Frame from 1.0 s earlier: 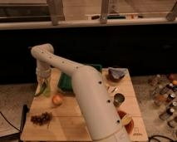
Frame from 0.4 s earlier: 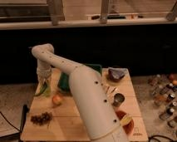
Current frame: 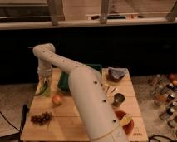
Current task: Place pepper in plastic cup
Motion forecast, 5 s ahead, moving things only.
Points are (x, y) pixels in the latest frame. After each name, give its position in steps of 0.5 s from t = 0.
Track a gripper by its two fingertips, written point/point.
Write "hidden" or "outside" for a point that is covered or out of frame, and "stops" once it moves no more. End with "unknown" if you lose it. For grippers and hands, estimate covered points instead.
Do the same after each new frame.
robot's right gripper: (49, 89)/(42, 89) (54, 89)/(37, 87) (55, 89)/(37, 86) (55, 88)/(37, 86) stops

